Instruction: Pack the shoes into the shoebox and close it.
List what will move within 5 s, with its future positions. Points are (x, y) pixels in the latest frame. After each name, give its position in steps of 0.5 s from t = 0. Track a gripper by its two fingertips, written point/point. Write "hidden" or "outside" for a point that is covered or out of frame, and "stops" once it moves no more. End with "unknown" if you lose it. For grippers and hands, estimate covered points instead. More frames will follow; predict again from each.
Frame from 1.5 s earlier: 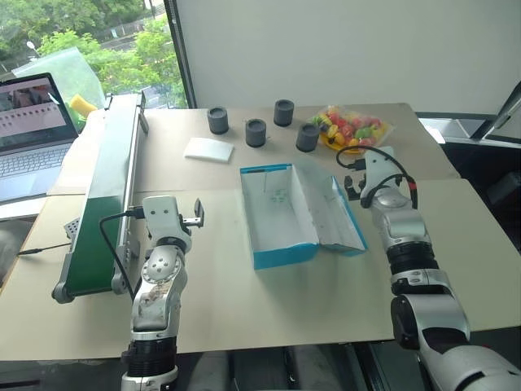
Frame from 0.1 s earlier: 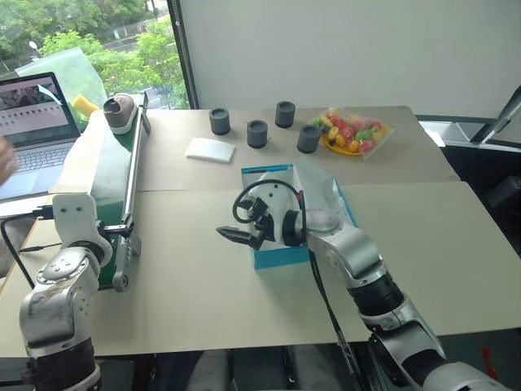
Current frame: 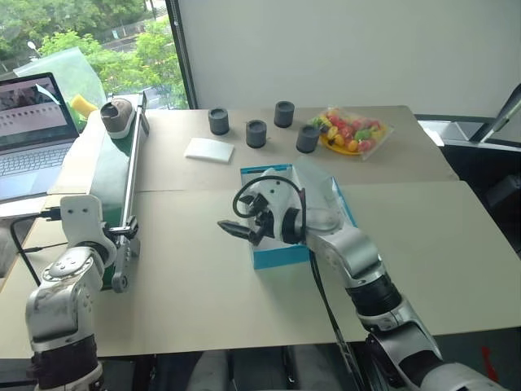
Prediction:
grey shoe with white sole: (118, 117) (112, 142) (107, 166) (100, 197) (98, 213) (97, 216) (93, 218) (83, 135) (185, 152) (226, 163) (239, 164)
left gripper: (88, 216)/(130, 217) (85, 217)/(125, 217) (82, 219)/(119, 218) (79, 219)/(116, 218) (85, 213)/(116, 213) (92, 216)/(107, 217) (92, 219)/(108, 220) (88, 153)/(103, 152) (182, 167)/(202, 163) (221, 176)/(241, 173) (225, 182)/(244, 181)
right gripper: (217, 223)/(222, 221) (226, 228)/(231, 225) (234, 232)/(239, 230) (230, 230)/(235, 227) (231, 221)/(237, 218) (233, 218)/(238, 215) (232, 214)/(237, 212) (230, 202)/(236, 200) (233, 161)/(245, 176) (225, 134)/(238, 158) (224, 139)/(236, 156)

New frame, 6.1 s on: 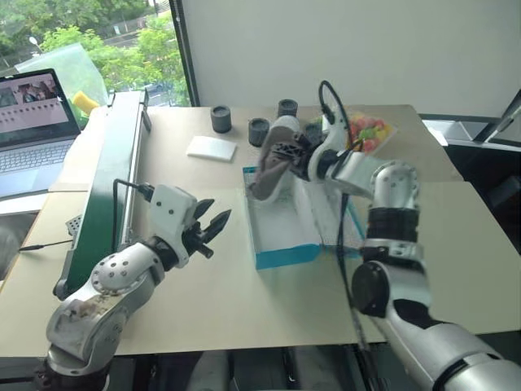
grey shoe with white sole: (274, 159) (286, 209) (284, 218) (285, 219) (286, 220) stops
grey shoe with white sole: hidden hidden hidden hidden hidden (16, 98) (98, 106) (109, 125) (103, 149) (98, 173) (93, 200)
left gripper: (214, 200)/(231, 209) (221, 212)/(235, 228) (223, 209)/(238, 225) (183, 212)/(203, 224) (134, 216)/(162, 223) (85, 220)/(120, 222) (82, 217)/(120, 217) (80, 217)/(118, 216) (77, 217)/(115, 216) (75, 217)/(112, 216) (72, 221)/(106, 222)
right gripper: (271, 148)/(276, 159) (278, 189)/(281, 199) (273, 198)/(277, 206) (257, 209)/(262, 214) (244, 220)/(250, 222) (231, 231)/(237, 230) (233, 233)/(238, 232) (230, 231)/(235, 229) (229, 228)/(234, 226) (227, 225)/(233, 223) (228, 221)/(233, 220)

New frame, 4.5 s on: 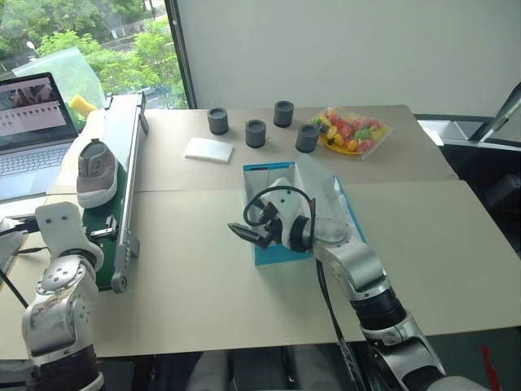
grey shoe with white sole: (98, 173) (93, 200) (93, 214) (92, 216) (100, 207) (155, 170) (226, 177) (242, 173) (247, 163) (266, 152) (274, 204)
left gripper: (75, 217)/(112, 216) (72, 221)/(106, 222) (76, 226)/(101, 226) (80, 228)/(95, 229) (89, 219)/(101, 219) (140, 184)/(154, 183) (208, 193)/(222, 191) (221, 189)/(237, 188) (215, 189)/(235, 193) (210, 206)/(229, 213) (218, 211)/(236, 219)
right gripper: (227, 225)/(233, 223) (228, 221)/(233, 220) (230, 211)/(236, 210) (232, 198)/(238, 197) (233, 194)/(240, 193) (230, 173)/(241, 175) (233, 165)/(243, 178) (240, 162)/(246, 173) (247, 154)/(253, 164) (271, 141)/(275, 150) (278, 187)/(280, 191)

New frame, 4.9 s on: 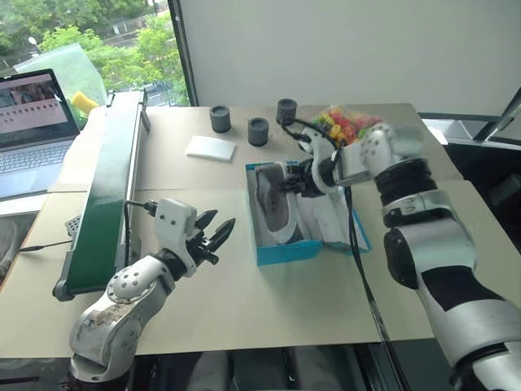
grey shoe with white sole: (288, 222) (288, 222) (282, 223) (280, 226) (283, 228) (278, 232) (282, 225) (290, 218) (292, 215) (294, 212) (296, 209)
grey shoe with white sole: (275, 202) (269, 210) (259, 218) (258, 221) (265, 223) (256, 229) (260, 219) (274, 211) (275, 209) (276, 207) (278, 205)
blue shoebox with hinged lid: (299, 212) (299, 212) (290, 214) (288, 218) (292, 220) (286, 224) (291, 216) (301, 209) (303, 207) (305, 205) (306, 204)
right gripper: (281, 184)/(283, 189) (266, 196)/(269, 201) (253, 204)/(257, 209) (252, 209)/(256, 213) (258, 211)/(262, 216) (248, 218)/(252, 222) (243, 207)/(250, 212) (255, 199)/(262, 202) (266, 187)/(272, 190) (277, 175)/(282, 178) (289, 166)/(294, 169)

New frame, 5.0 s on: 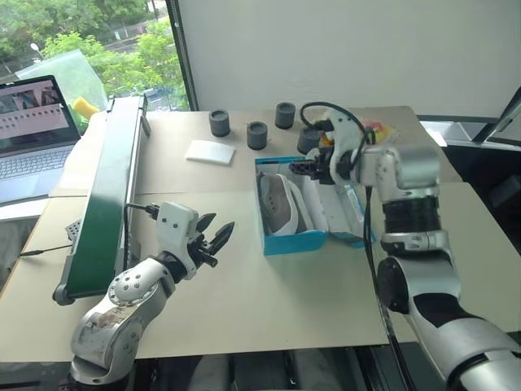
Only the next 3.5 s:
blue shoebox with hinged lid: (306, 204) (305, 203) (304, 203) (301, 198) (296, 192) (286, 196) (285, 198) (283, 201)
left gripper: (216, 213)/(234, 222) (226, 217)/(243, 229) (237, 222)/(252, 236) (233, 227)/(247, 244) (233, 226)/(246, 244) (231, 224)/(244, 243) (227, 226)/(241, 244) (222, 228)/(238, 244)
right gripper: (289, 166)/(294, 169) (305, 213)/(310, 213) (321, 261)/(326, 257) (320, 226)/(326, 223) (323, 190)/(329, 187) (299, 152)/(306, 151) (266, 174)/(270, 179) (233, 196)/(235, 206)

